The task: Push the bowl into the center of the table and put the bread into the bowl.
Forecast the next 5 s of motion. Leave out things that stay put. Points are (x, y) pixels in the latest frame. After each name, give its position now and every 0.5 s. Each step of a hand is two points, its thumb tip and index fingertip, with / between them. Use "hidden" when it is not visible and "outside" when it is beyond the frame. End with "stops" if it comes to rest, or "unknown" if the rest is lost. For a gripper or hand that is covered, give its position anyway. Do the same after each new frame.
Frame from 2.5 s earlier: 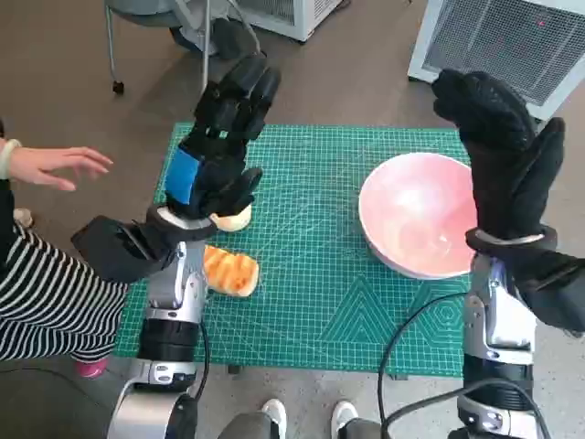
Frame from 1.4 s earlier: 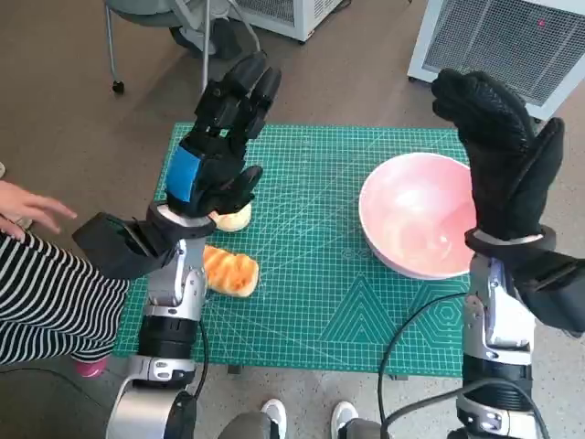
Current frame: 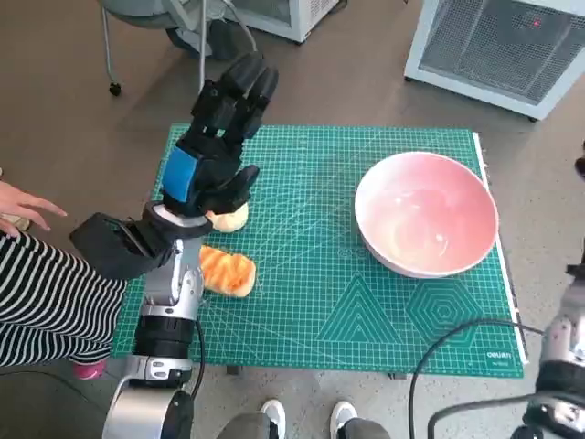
pink bowl: (430, 216) (430, 216) (429, 216) (423, 217) (392, 216) (367, 213) (346, 210) stops
left robot hand: (255, 169)/(273, 70) (253, 167)/(268, 67) (246, 166)/(260, 66) (240, 166)/(254, 66) (237, 169)/(250, 70) (234, 171)/(247, 70) (230, 173)/(243, 70) (233, 174)/(247, 74) (238, 172)/(252, 74) (252, 170)/(269, 70) (263, 168)/(286, 58)
right robot hand: outside (583, 177)/(576, 158) (579, 180)/(555, 168) (551, 174)/(511, 164) (515, 159)/(470, 150) (496, 145)/(449, 135) (481, 131)/(433, 122) (489, 126)/(439, 115) (530, 111)/(476, 92) (539, 114)/(473, 78) (531, 119)/(453, 80)
human hand: (17, 234)/(49, 229) (16, 232)/(50, 228) (13, 229)/(46, 224) (11, 228)/(43, 222) (12, 231)/(35, 235) (12, 234)/(32, 241) (11, 238)/(29, 245) (9, 236)/(27, 242) (7, 234)/(23, 239) stops

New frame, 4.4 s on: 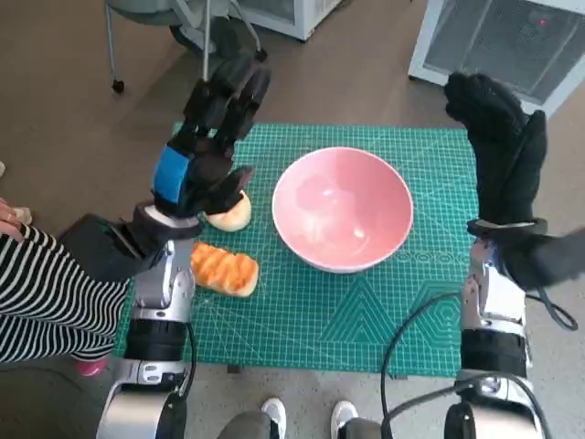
left robot hand: (250, 170)/(265, 72) (261, 168)/(283, 60) (265, 166)/(291, 51) (254, 166)/(276, 51) (244, 179)/(262, 55) (206, 230)/(249, 132) (188, 274)/(246, 197) (190, 296)/(250, 229) (195, 300)/(254, 242) (200, 299)/(258, 249) (206, 298)/(261, 256)
right robot hand: (540, 112)/(477, 78) (532, 118)/(457, 79) (525, 120)/(443, 80) (522, 120)/(441, 81) (519, 122)/(439, 83) (527, 123)/(445, 83) (533, 125)/(450, 85) (532, 128)/(451, 87) (533, 128)/(452, 88) (535, 129)/(454, 89) (537, 129)/(456, 90)
human hand: (5, 234)/(22, 240) (5, 235)/(23, 241) (5, 235)/(22, 240) (4, 233)/(18, 234) (1, 236)/(10, 234) outside (2, 224)/(13, 219) (1, 230)/(12, 228) (1, 235)/(11, 236) stops

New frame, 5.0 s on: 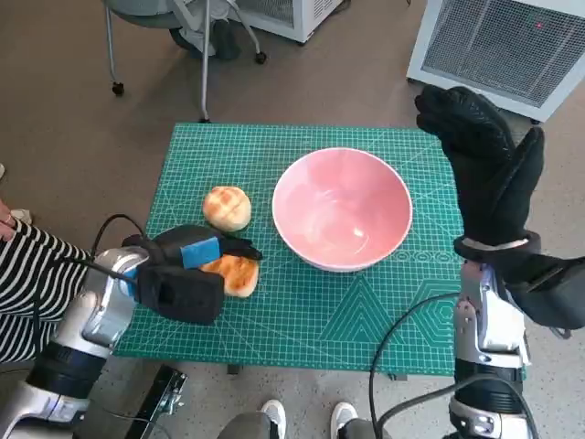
long ridged bread: (221, 270) (219, 271) (229, 256) (257, 217) (291, 190) (333, 188) (351, 194) (356, 209) (340, 217) (338, 223) (335, 224)
left robot hand: (206, 298)/(261, 256) (209, 296)/(256, 262) (222, 281)/(265, 249) (252, 244)/(298, 207) (286, 219)/(334, 179) (324, 216)/(374, 181) (334, 218)/(389, 179) (308, 215)/(375, 150) (256, 193)/(320, 99) (225, 186)/(275, 91) (218, 198)/(262, 115)
right robot hand: (537, 129)/(456, 90) (536, 130)/(456, 91) (536, 131)/(456, 92) (538, 131)/(458, 93) (543, 134)/(462, 94) (551, 142)/(470, 99) (553, 148)/(473, 103) stops

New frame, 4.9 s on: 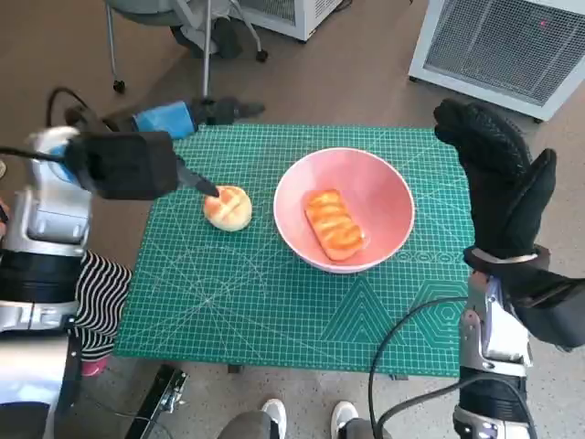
round bread bun: (227, 208) (227, 208) (227, 208) (227, 208) hidden hidden hidden (254, 134) (272, 153) (295, 177) (311, 209)
left robot hand: (218, 194)/(263, 109) (220, 213)/(258, 141) (224, 229)/(254, 169) (230, 232)/(256, 182) (232, 228)/(257, 189) (235, 208)/(264, 173) (238, 185)/(273, 151) (242, 162)/(282, 130) (261, 177)/(306, 143) (285, 202)/(334, 165) (300, 224)/(356, 178)
right robot hand: (550, 151)/(473, 105) (553, 151)/(475, 106) (555, 152)/(477, 107) (554, 155)/(476, 111) (555, 156)/(477, 112) (554, 157)/(477, 112) (554, 157)/(477, 113) (553, 157)/(477, 113) (554, 158)/(479, 114) stops

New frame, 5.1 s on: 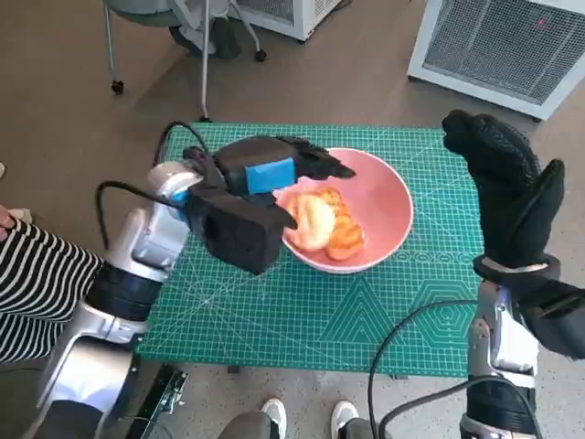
left robot hand: (296, 226)/(355, 174) (302, 197)/(348, 111) (303, 169)/(329, 54) (303, 172)/(324, 59) (298, 176)/(318, 73) (288, 177)/(307, 77) (278, 180)/(298, 75) (271, 182)/(290, 75) (267, 184)/(285, 78) (264, 186)/(279, 81) (261, 187)/(276, 83)
right robot hand: (558, 161)/(483, 116) (570, 153)/(491, 106) (580, 141)/(497, 91) (567, 136)/(489, 88) (551, 135)/(478, 88) (542, 134)/(472, 89) (540, 136)/(469, 90) (536, 137)/(465, 91) (530, 137)/(461, 94) (524, 136)/(456, 96) (520, 136)/(453, 97)

